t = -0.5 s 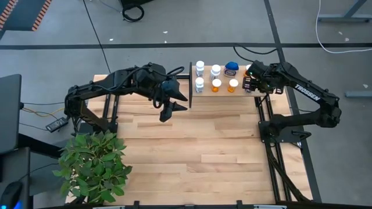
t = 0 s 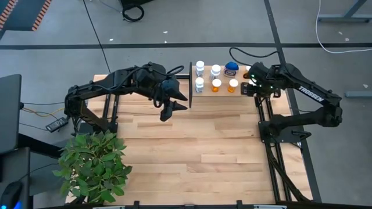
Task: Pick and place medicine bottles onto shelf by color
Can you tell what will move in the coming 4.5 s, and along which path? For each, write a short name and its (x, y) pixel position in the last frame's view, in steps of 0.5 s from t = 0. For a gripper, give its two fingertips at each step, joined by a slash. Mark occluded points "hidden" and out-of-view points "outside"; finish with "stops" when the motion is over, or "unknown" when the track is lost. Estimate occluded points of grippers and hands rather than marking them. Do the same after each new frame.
robot's left gripper: (187, 100)/(187, 108) (187, 100)/(187, 101) (169, 106)/(169, 106) (159, 105)/(159, 105) (154, 106)/(154, 106) (153, 114)/(153, 114) stops
robot's right gripper: (248, 95)/(256, 96) (241, 99)/(245, 98) (233, 111)/(233, 111) (237, 110)/(237, 110) (233, 113)/(233, 113) (232, 118)/(232, 118) (237, 113)/(237, 112) (257, 100)/(257, 100) stops

